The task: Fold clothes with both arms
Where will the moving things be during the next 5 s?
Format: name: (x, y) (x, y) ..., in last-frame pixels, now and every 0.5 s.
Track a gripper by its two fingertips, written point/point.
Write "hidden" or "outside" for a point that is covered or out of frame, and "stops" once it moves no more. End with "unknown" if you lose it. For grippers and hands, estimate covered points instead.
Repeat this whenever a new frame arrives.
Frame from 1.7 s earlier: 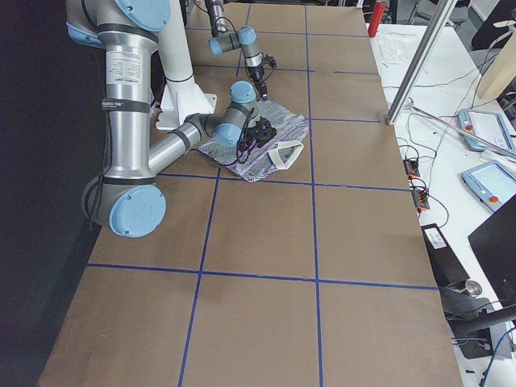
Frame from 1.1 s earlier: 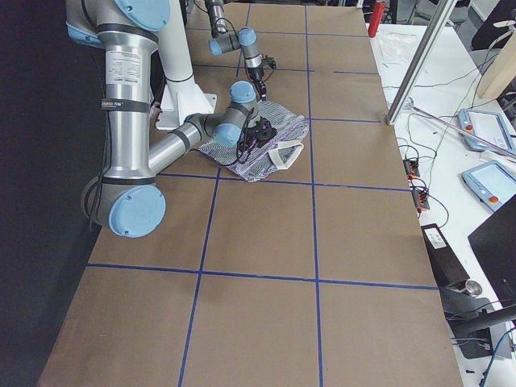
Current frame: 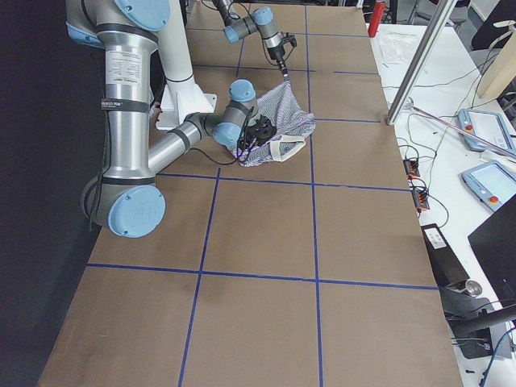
striped shirt with white collar: (272, 129) (289, 121) (301, 116) stops
robot's left gripper: (287, 81)/(287, 81) (326, 83)/(326, 84) (344, 78)/(346, 81) (332, 68)/(333, 71) (317, 61)/(318, 63) (314, 62)/(315, 65) stops
robot's right gripper: (266, 137)/(250, 151) (270, 137)/(254, 150) (275, 137)/(259, 150) (272, 130)/(259, 144) (261, 112)/(255, 125) (260, 107)/(259, 118) (257, 112)/(258, 121) (254, 118)/(255, 127) (249, 130)/(252, 139) (253, 124)/(255, 133) (261, 116)/(263, 126)

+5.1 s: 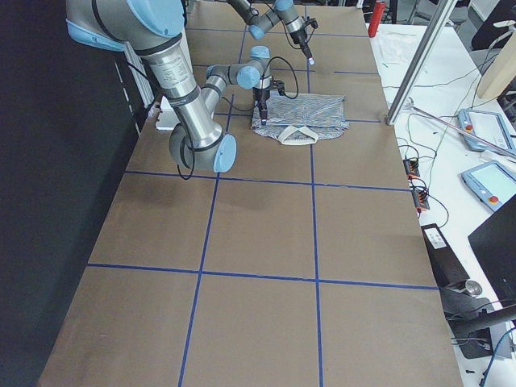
robot's right gripper: (261, 116)/(264, 125) (262, 118)/(264, 124) (263, 119)/(265, 124) (264, 122)/(265, 122) (265, 124)/(265, 124) (260, 129)/(260, 130) (258, 129)/(260, 133) (267, 124)/(269, 134) (278, 126)/(281, 136) (285, 130)/(288, 140) (289, 139)/(294, 150)

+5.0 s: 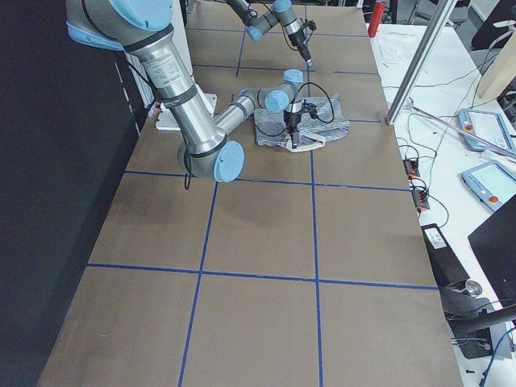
robot's right gripper: (290, 138)/(294, 149) (291, 148)/(297, 159) (305, 125)/(309, 136) (311, 122)/(314, 132) (311, 127)/(315, 137) (315, 133)/(320, 142) (327, 139)/(333, 149) (323, 127)/(327, 139) (292, 122)/(287, 135) (279, 126)/(270, 137) (273, 130)/(264, 140)

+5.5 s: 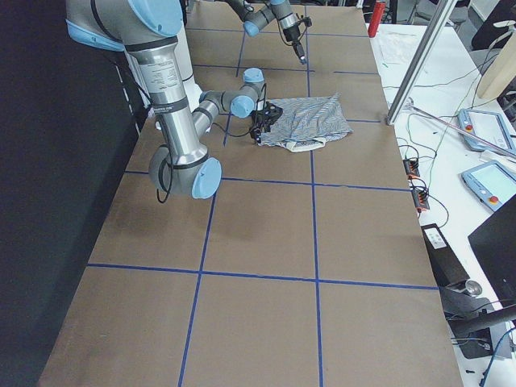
robot's left gripper: (303, 64)/(305, 65) (303, 64)/(305, 65) (303, 64)/(305, 65) (303, 64)/(305, 65) (301, 63)/(304, 64) (288, 66)/(291, 66) (261, 83)/(265, 84) (245, 93)/(249, 96) stops
robot's right gripper: (268, 133)/(259, 142) (265, 134)/(257, 143) (263, 136)/(258, 143) (261, 138)/(260, 138) (259, 133)/(259, 133) (253, 130)/(252, 130) stops

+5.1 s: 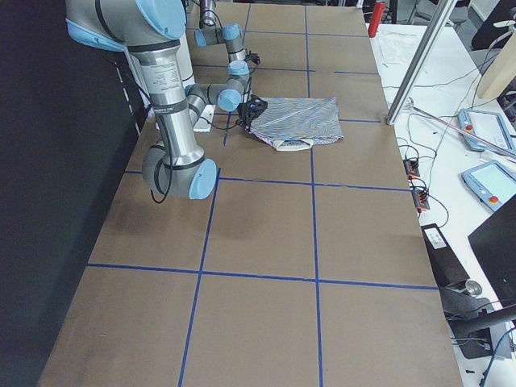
striped shirt with white collar: (293, 122) (293, 122) (293, 122) (289, 121) (281, 119) (287, 119) (294, 119) (298, 120) stops
robot's left gripper: (247, 96)/(249, 98) (247, 98)/(249, 100) (248, 100)/(249, 100) (248, 95)/(248, 95) (243, 78)/(244, 78) (267, 75)/(267, 75) (286, 80)/(286, 80) (314, 89)/(314, 89) (319, 81)/(323, 84) (307, 74)/(308, 75) (309, 51)/(309, 51)
robot's right gripper: (249, 130)/(249, 131) (249, 131)/(249, 131) (249, 131)/(249, 131) (249, 130)/(249, 131) (241, 118)/(241, 119) (265, 110)/(264, 111) (292, 113)/(291, 113) (323, 122)/(321, 125) (338, 107)/(332, 117) (330, 124)/(324, 138) (331, 161)/(329, 179)

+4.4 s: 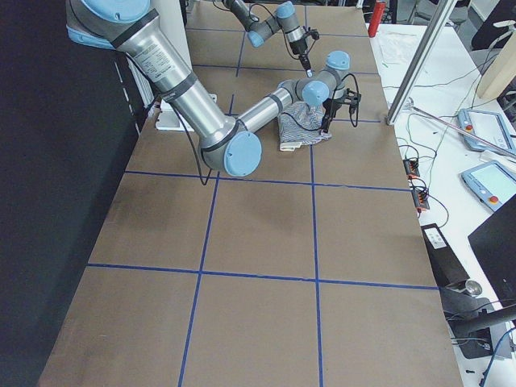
robot's left gripper: (310, 76)/(312, 78) (307, 57)/(307, 57) (318, 22)/(316, 25) outside/(312, 4) outside outside outside outside outside stops
robot's right gripper: (333, 118)/(326, 132) (329, 152)/(327, 170) (330, 199)/(332, 221) (301, 235)/(303, 261) (290, 241)/(291, 267) (288, 241)/(290, 268) (285, 242)/(289, 269) (285, 245)/(289, 271) (284, 247)/(287, 274) (283, 245)/(287, 271) (284, 243)/(289, 269)

